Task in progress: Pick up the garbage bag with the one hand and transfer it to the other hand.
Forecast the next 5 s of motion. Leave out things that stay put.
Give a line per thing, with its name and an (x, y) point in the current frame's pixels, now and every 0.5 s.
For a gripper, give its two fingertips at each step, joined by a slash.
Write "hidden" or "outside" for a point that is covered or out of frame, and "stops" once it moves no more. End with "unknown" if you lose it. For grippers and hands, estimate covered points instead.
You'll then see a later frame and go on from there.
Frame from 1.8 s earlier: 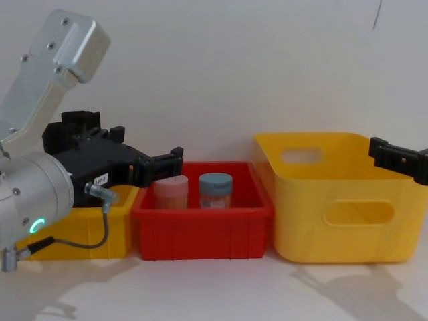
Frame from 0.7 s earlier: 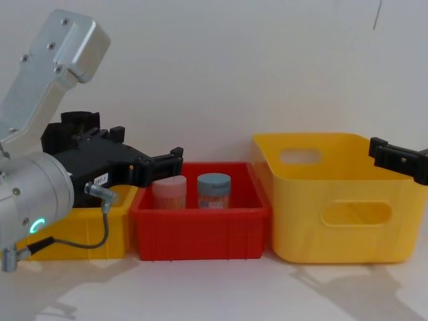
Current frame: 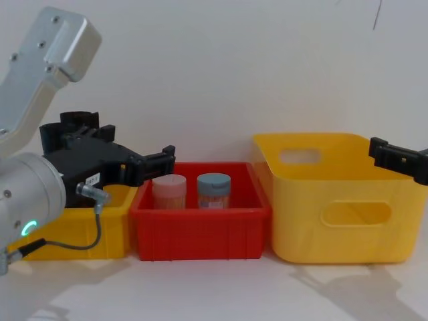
left gripper: (171, 159)/(110, 133) (162, 160)/(100, 135) (152, 161)/(91, 136) (143, 162)/(82, 138) (120, 160)/(56, 138) (98, 157)/(31, 138) (82, 155)/(15, 139) (76, 152)/(11, 139) (72, 148)/(9, 136) (66, 143)/(3, 133) (74, 146)/(11, 137)

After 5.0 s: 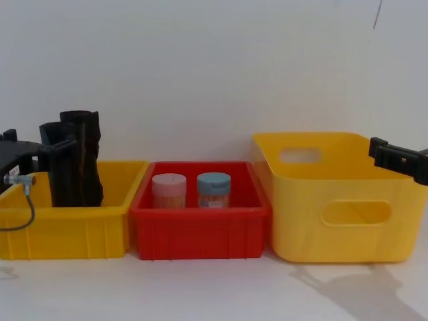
black garbage bag roll: (65, 179) (65, 179) (65, 179) (70, 179) (73, 162) (86, 115) (133, 80) (185, 52) (247, 44) (302, 46) (319, 53)
left gripper: (74, 146)/(11, 137) (82, 148)/(19, 139) (96, 148)/(34, 140) (96, 148)/(59, 140) (96, 130)/(60, 123) (107, 80)/(74, 70) (153, 40)/(122, 30) (205, 9)/(176, 3) (266, 0)/(240, 0) (320, 0)/(294, 0) (338, 0)/(312, 0)

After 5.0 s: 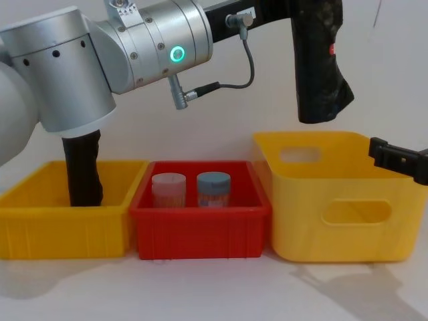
black garbage bag roll: (319, 53) (321, 55) (322, 56) (322, 56) (321, 56) (317, 57) (311, 57) (308, 58) (306, 60) (305, 62) (307, 65)
left gripper: (338, 0)/(312, 0) (339, 1)/(313, 0) (340, 1)/(314, 0) (340, 1)/(314, 0) (340, 1)/(314, 0) (340, 1)/(314, 0) (340, 0)/(313, 0) (338, 0)/(307, 0) (335, 0)/(293, 0) (328, 0)/(276, 0) (307, 0)/(251, 0)
right gripper: (372, 149)/(427, 120) (347, 134)/(404, 104) (318, 124)/(372, 92) (296, 111)/(354, 86) (283, 103)/(340, 79) (275, 96)/(324, 76) (274, 94)/(313, 78) (273, 93)/(310, 78) stops

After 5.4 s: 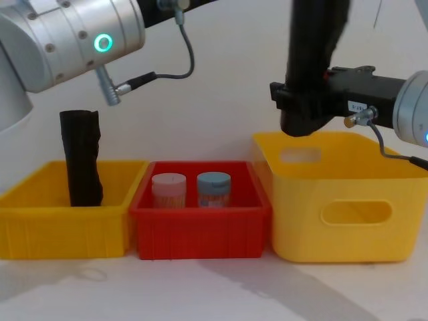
black garbage bag roll: (313, 65) (320, 63) (320, 63) (321, 63) (322, 63) (321, 73) (306, 114) (296, 171) (308, 191) stops
left gripper: (281, 0)/(224, 0) (232, 0)/(171, 0) (165, 0)/(102, 0) (110, 18)/(48, 11) (58, 40)/(0, 25) (48, 47)/(0, 33) (45, 50)/(0, 35) stops
right gripper: (272, 93)/(310, 78) (272, 93)/(310, 78) (272, 93)/(310, 78) (274, 93)/(311, 79) (277, 94)/(314, 80) (284, 104)/(320, 91) (285, 117)/(325, 104) (281, 123)/(329, 108) (270, 123)/(317, 105) (239, 130)/(284, 110) (209, 139)/(249, 113)

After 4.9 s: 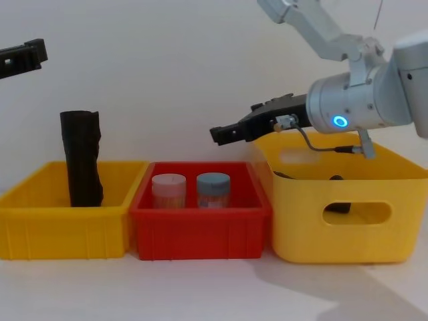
right gripper: (213, 136)/(255, 112) (193, 152)/(227, 120) (191, 170)/(219, 135) (190, 175)/(216, 140) (191, 178)/(214, 142) (195, 182)/(217, 146) (197, 189)/(219, 154) (197, 199)/(219, 164) (195, 202)/(216, 167) (194, 201)/(213, 170) (194, 198)/(211, 169)

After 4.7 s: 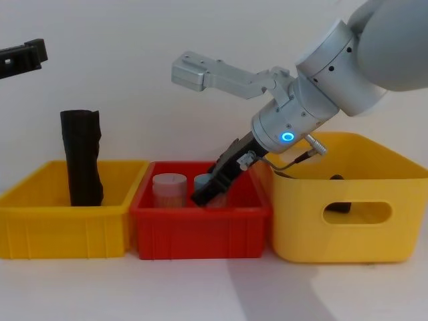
right gripper: (195, 200)/(211, 171) (194, 197)/(211, 168) (194, 191)/(211, 163) (196, 181)/(213, 153) (200, 179)/(217, 154) (201, 181)/(216, 164) (201, 185)/(214, 170) (201, 186)/(214, 171) (201, 186)/(214, 171) (201, 179)/(212, 167) (201, 162)/(205, 157)

